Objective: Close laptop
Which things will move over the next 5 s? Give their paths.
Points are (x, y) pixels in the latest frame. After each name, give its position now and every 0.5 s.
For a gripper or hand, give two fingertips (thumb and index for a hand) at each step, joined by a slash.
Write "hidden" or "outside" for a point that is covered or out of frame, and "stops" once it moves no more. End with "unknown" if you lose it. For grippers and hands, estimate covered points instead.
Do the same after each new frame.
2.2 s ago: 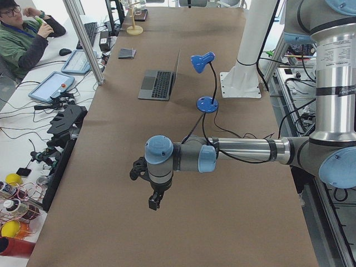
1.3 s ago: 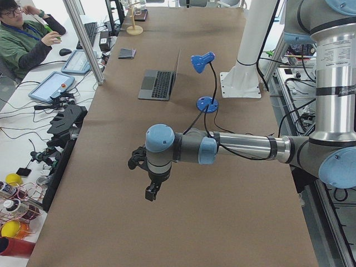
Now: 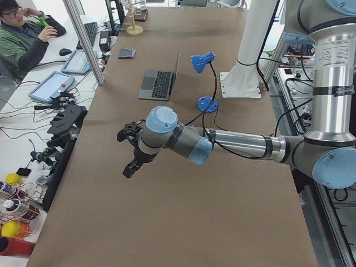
left gripper: (125, 176)/(128, 175) (134, 163)/(137, 161) (143, 149)/(146, 148) (152, 136)/(155, 135) (163, 121)/(166, 119) (173, 108)/(175, 107) (180, 97)/(182, 96) (182, 94)/(183, 93) (181, 92)/(183, 90) (179, 91)/(180, 90) (176, 90)/(178, 89)
right gripper: outside outside outside (181, 28)/(182, 27) (184, 38)/(185, 36) (186, 45)/(187, 44) (188, 51)/(188, 50) (186, 52)/(187, 51) (184, 53)/(184, 52) stops
hand on the right: (49, 26)/(56, 30) (49, 26)/(56, 30) (49, 26)/(56, 30) (49, 26)/(56, 31) (53, 31)/(58, 37) (53, 33)/(58, 38) (50, 30)/(56, 35) (47, 26)/(53, 30) (44, 22)/(50, 26) stops

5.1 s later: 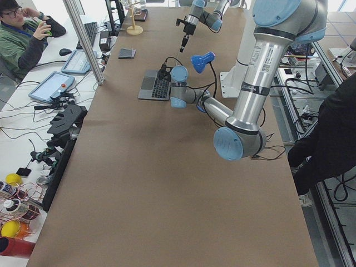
left gripper: (175, 90)/(177, 88) (170, 88)/(171, 87) (164, 86)/(166, 85) (159, 86)/(160, 85) (154, 88)/(155, 87) (149, 91)/(150, 89) (146, 95)/(147, 94) (144, 99)/(146, 98) (142, 92)/(144, 91) (137, 94)/(139, 93) (136, 121)/(138, 119)
right gripper: (181, 52)/(181, 51) (173, 52)/(174, 51) (166, 53)/(166, 52) (159, 53)/(160, 52) (157, 56)/(158, 55) (155, 59)/(156, 58) (154, 62)/(155, 61) (153, 65)/(154, 64) (152, 54)/(153, 53) (153, 40)/(154, 39) outside
hand on the right: (44, 22)/(51, 26) (44, 22)/(50, 26) (43, 22)/(49, 26) (43, 22)/(49, 26) (43, 22)/(50, 26) (43, 22)/(50, 27) (43, 22)/(51, 27) (43, 22)/(51, 27) (45, 38)/(50, 43) (48, 49)/(51, 53) (49, 50)/(52, 55)

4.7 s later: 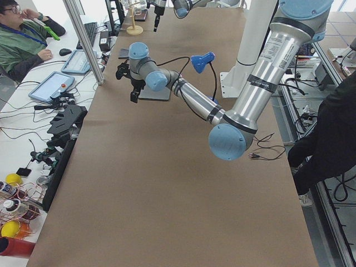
left gripper: (133, 102)/(135, 100) (138, 136)/(141, 134) (143, 170)/(146, 168) (153, 197)/(156, 195) (162, 209)/(164, 206) stops
hand on the left: (25, 16)/(21, 12) (25, 15)/(22, 10) (25, 14)/(23, 9) (24, 14)/(23, 8) (24, 13)/(22, 8) (23, 12)/(22, 8) (23, 12)/(21, 8) (24, 11)/(21, 7) (25, 10)/(22, 6) (27, 9)/(24, 5) (29, 8)/(27, 5)
hand on the right: (49, 50)/(52, 55) (49, 50)/(52, 55) (49, 50)/(52, 55) (49, 50)/(53, 55) (48, 49)/(52, 54) (44, 48)/(48, 52) (40, 46)/(45, 50) (25, 43)/(30, 46) (22, 42)/(28, 45) (25, 42)/(30, 46) (27, 43)/(32, 46)

